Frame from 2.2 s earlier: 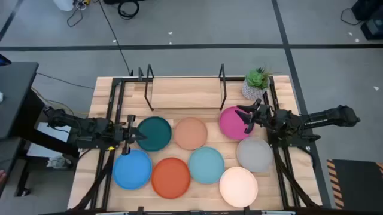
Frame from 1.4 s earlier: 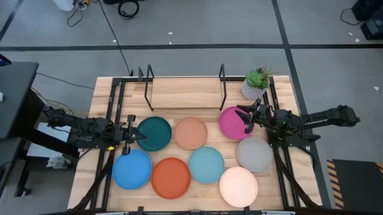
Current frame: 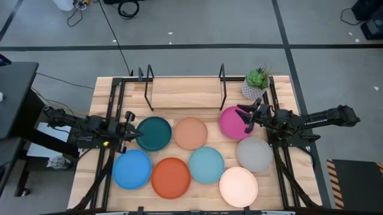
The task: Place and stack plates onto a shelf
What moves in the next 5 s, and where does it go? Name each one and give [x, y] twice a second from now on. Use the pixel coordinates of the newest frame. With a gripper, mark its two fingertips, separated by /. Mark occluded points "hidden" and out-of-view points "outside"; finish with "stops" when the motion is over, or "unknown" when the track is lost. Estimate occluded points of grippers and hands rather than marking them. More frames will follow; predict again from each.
magenta plate: [236, 123] [236, 123] [236, 123] [236, 123] [236, 123] [236, 123] [236, 123] [236, 121] [222, 123] [208, 123] [198, 108]
robot's left gripper: [143, 134]/[143, 134] [143, 134]/[143, 134] [142, 118]/[142, 119] [149, 121]/[149, 128] [154, 124]/[155, 131] [158, 126]/[159, 133] stops
robot's right gripper: [235, 109]/[237, 105] [234, 115]/[235, 110] [227, 123]/[227, 118] [219, 128]/[219, 124] [220, 132]/[221, 127] [226, 138]/[228, 131] [230, 137]/[231, 134] [231, 136]/[231, 136] [224, 140]/[224, 139] [212, 136]/[212, 136] [204, 123]/[204, 123]

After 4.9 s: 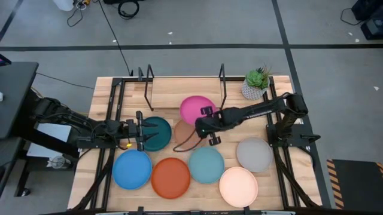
magenta plate: [197, 111] [201, 98] [202, 95] [203, 92] stops
robot's left gripper: [159, 126]/[159, 133] [159, 126]/[159, 133] [159, 126]/[159, 133] [159, 126]/[159, 133] [159, 126]/[159, 133] [159, 126]/[159, 133] [159, 126]/[159, 133] [158, 124]/[158, 131] [158, 124]/[159, 131] [164, 127]/[164, 134] [167, 134]/[169, 139]
robot's right gripper: [204, 126]/[204, 126] [206, 112]/[206, 112] [206, 106]/[206, 106] [207, 109]/[207, 106] [208, 125]/[207, 122] [211, 134]/[210, 131] [222, 140]/[222, 136] [228, 144]/[229, 140] [215, 139]/[215, 135] [213, 134]/[213, 130] [214, 127]/[214, 122]

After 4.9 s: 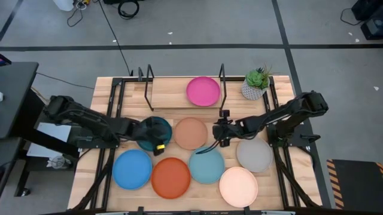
dark teal plate: [154, 134] [153, 134] [153, 134] [153, 133] [159, 132] [172, 126] [187, 107] [203, 91] stops
robot's left gripper: [167, 134]/[168, 139] [167, 137]/[171, 142] [166, 140]/[169, 145] [164, 143]/[166, 146] [165, 144]/[165, 145] [173, 142]/[173, 142] [183, 123]/[182, 123] [195, 103]/[195, 103] [195, 100]/[195, 101] [196, 98]/[194, 102] [191, 111]/[190, 117]
robot's right gripper: [214, 128]/[214, 123] [214, 123]/[215, 119] [213, 128]/[214, 123] [212, 131]/[212, 127] [212, 132]/[212, 128] [214, 134]/[215, 129] [217, 140]/[217, 136] [219, 139]/[220, 135] [220, 139]/[221, 134] stops

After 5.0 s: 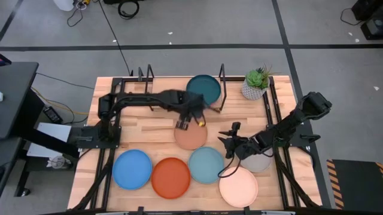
salmon plate: [190, 133] [190, 133] [190, 133] [190, 133] [187, 131] [180, 117] [173, 100] [169, 92] [169, 90] stops
robot's left gripper: [191, 111]/[190, 117] [180, 135]/[178, 140] [180, 141]/[178, 145] [181, 142]/[179, 147] [180, 144]/[179, 146] [177, 143]/[177, 143] [170, 116]/[170, 116] [169, 103]/[169, 103] [171, 101]/[171, 104] [174, 126]/[174, 129] [175, 155]/[175, 159]

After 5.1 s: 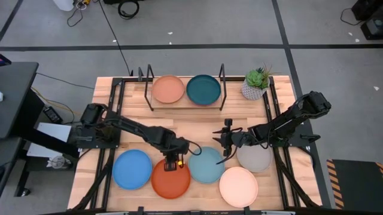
red-orange plate: [171, 178] [171, 178] [173, 173] [180, 152] [192, 115] [197, 90] [201, 87] [202, 89] stops
robot's left gripper: [175, 155]/[175, 159] [174, 155]/[174, 160] [175, 155]/[175, 155] [177, 132]/[177, 132] [184, 100]/[185, 100] [184, 75]/[184, 75] [189, 76]/[189, 76] [190, 77]/[191, 78] [191, 76]/[193, 80] [191, 113]/[191, 118] [193, 139]/[191, 144]

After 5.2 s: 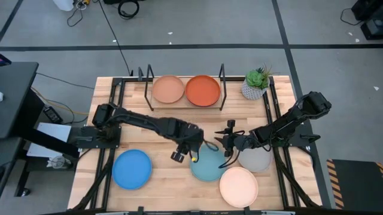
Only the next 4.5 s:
light teal plate: [208, 163] [208, 163] [208, 163] [208, 163] [208, 163] [206, 161] [197, 149] [186, 125] [175, 101] [168, 87]
robot's left gripper: [192, 145]/[189, 149] [192, 157]/[189, 162] [194, 165]/[191, 169] [193, 166]/[189, 170] [193, 166]/[189, 170] [192, 168]/[191, 169] [187, 163]/[187, 163] [186, 138]/[186, 138] [178, 112]/[178, 112] [171, 100]/[171, 100]
robot's right gripper: [214, 137]/[215, 133] [214, 137]/[215, 132] [214, 136]/[215, 132] [216, 129]/[218, 125] [221, 121]/[224, 118] stops

